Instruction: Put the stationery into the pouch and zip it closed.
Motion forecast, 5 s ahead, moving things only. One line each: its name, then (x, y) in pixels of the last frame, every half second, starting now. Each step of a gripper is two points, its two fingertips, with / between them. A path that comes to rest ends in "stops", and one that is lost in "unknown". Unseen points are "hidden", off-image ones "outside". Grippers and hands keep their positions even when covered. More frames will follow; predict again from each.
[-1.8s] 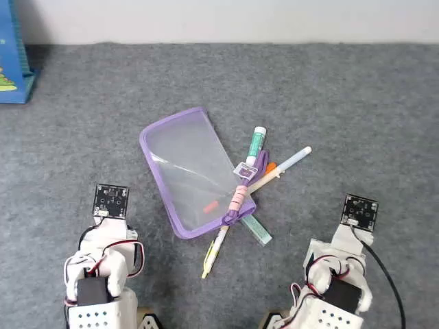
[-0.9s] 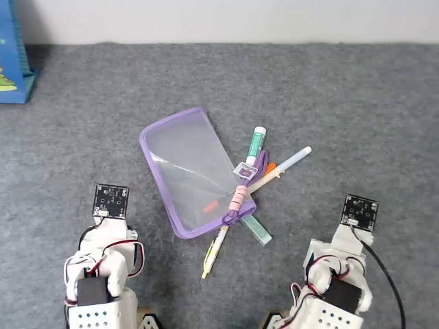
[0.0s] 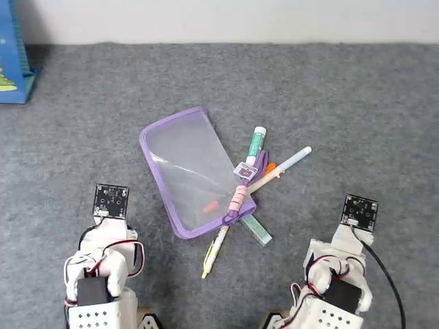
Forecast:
purple mesh zipper pouch: (195, 173) (195, 173) (195, 173) (195, 173) (195, 173) (196, 170) (196, 168) (197, 171) (212, 182) (222, 191) (233, 180)
left gripper: (122, 228)/(128, 228) (122, 228)/(128, 228) (122, 228)/(128, 228) (122, 228)/(128, 228) (122, 228)/(128, 228) (122, 228)/(128, 228) (122, 228)/(128, 228) (122, 228)/(128, 228) (122, 228)/(128, 228) (121, 226)/(128, 226) (82, 195)/(89, 194)
right gripper: (328, 243)/(334, 245) (324, 239)/(331, 239) (302, 227)/(310, 224) (285, 209)/(299, 203) (242, 203)/(260, 195) (236, 201)/(250, 195) (240, 198)/(250, 194) (243, 194)/(253, 190) (252, 194)/(266, 188) (257, 191)/(272, 182) (258, 142)/(274, 134)

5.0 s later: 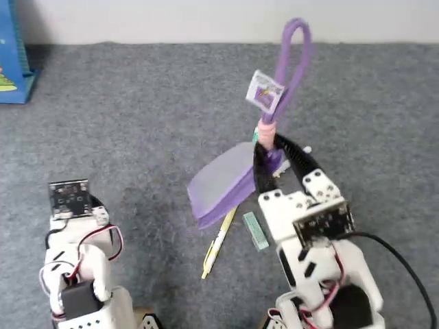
purple mesh zipper pouch: (233, 180) (256, 137) (240, 133) (213, 139) (202, 147) (196, 155) (189, 154) (193, 164) (203, 186) (213, 207) (211, 203)
left gripper: (82, 195)/(89, 194) (73, 194)/(79, 192) (71, 191)/(77, 190) (70, 189)/(76, 188) (79, 187)/(94, 186) (90, 185)/(117, 184) (92, 184)/(125, 182) (101, 188)/(138, 191) (118, 195)/(162, 208) (135, 203)/(187, 224) (148, 199)/(197, 227)
right gripper: (258, 142)/(274, 134) (269, 70)/(286, 65) (238, 60)/(255, 52) (198, 64)/(213, 54) (182, 67)/(198, 56) (173, 70)/(189, 58) (172, 78)/(189, 67) (180, 106)/(197, 94) (190, 144)/(206, 131) (200, 182)/(215, 168) (194, 188)/(208, 174)

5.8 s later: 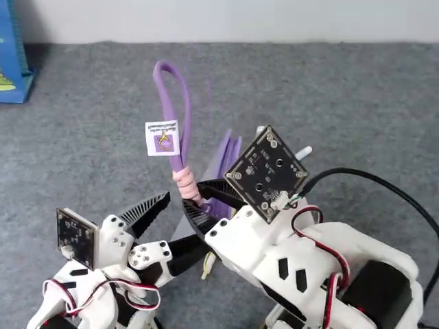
purple mesh zipper pouch: (209, 197) (200, 193) (188, 187) (188, 187) (188, 187) (185, 186) (184, 186) (190, 190) (201, 208) (206, 213) (206, 203)
left gripper: (169, 192)/(215, 232) (167, 193)/(213, 221) (163, 197)/(190, 209) (163, 197)/(190, 209) (163, 197)/(190, 209) (161, 195)/(187, 207) (160, 195)/(186, 208) (168, 202)/(194, 219) (178, 215)/(214, 254) (183, 224)/(224, 275) (184, 229)/(224, 280)
right gripper: (183, 197)/(197, 183) (202, 187)/(217, 172) (232, 203)/(238, 191) (230, 195)/(243, 188) (214, 208)/(226, 196) (195, 199)/(208, 190) (193, 208)/(204, 195) (225, 212)/(236, 197) (237, 219)/(246, 200) (236, 218)/(245, 198) (234, 211)/(244, 194)

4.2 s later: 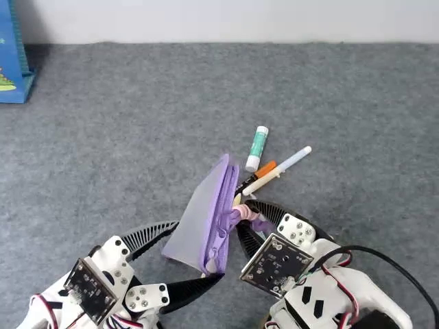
purple mesh zipper pouch: (206, 219) (206, 209) (208, 199) (214, 183) (210, 183) (205, 187) (202, 186) (201, 184) (201, 184) (202, 182) (200, 180)
left gripper: (182, 221)/(224, 273) (183, 226)/(224, 277) (181, 223)/(220, 268) (172, 190)/(193, 206) (155, 178)/(190, 201) (145, 183)/(187, 206) (131, 192)/(181, 214) (138, 196)/(191, 223) (162, 201)/(213, 233) (151, 197)/(202, 224) (155, 196)/(205, 224)
right gripper: (237, 221)/(246, 201) (235, 215)/(245, 196) (235, 212)/(246, 194) (241, 220)/(252, 203) (232, 227)/(242, 211) (225, 229)/(234, 214) (217, 219)/(226, 205) (214, 214)/(223, 200) (214, 215)/(224, 201) (215, 215)/(226, 200) (213, 218)/(224, 203)

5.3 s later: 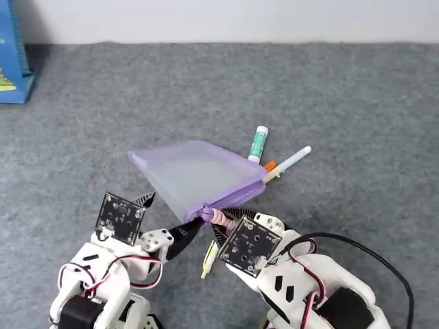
purple mesh zipper pouch: (198, 178) (196, 170) (199, 171) (200, 177) (202, 181) (188, 183) (177, 188) (166, 193) (162, 194) (164, 191) (166, 178)
left gripper: (155, 192)/(204, 217) (151, 190)/(178, 202) (146, 189)/(153, 193) (141, 188)/(151, 195) (148, 188)/(165, 201) (135, 193)/(152, 204) (124, 198)/(139, 208) (115, 195)/(128, 209) (111, 193)/(122, 205) (113, 187)/(124, 195) (114, 176)/(125, 181)
right gripper: (211, 223)/(222, 208) (218, 220)/(228, 206) (234, 225)/(244, 212) (254, 230)/(265, 219) (253, 230)/(264, 219) (262, 222)/(270, 216) (271, 215)/(287, 205) (278, 207)/(301, 194) (279, 197)/(303, 187) (277, 194)/(302, 184) (268, 208)/(292, 198)

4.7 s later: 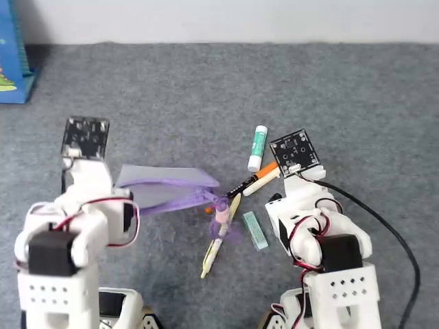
purple mesh zipper pouch: (164, 188) (168, 172) stops
green eraser: (255, 231) (255, 231) (255, 231) (266, 238) (266, 202) (230, 176) (186, 160) (157, 159) (152, 175) stops
left gripper: (113, 183)/(124, 189) (115, 171)/(126, 176) stops
right gripper: (277, 194)/(302, 184) (263, 217)/(286, 206) (249, 227)/(271, 218) (256, 230)/(270, 224) (250, 191)/(269, 185) (214, 169)/(230, 158) (172, 153)/(186, 141) (147, 145)/(166, 129) (183, 145)/(211, 131) (253, 152)/(283, 148) (282, 161)/(309, 166)

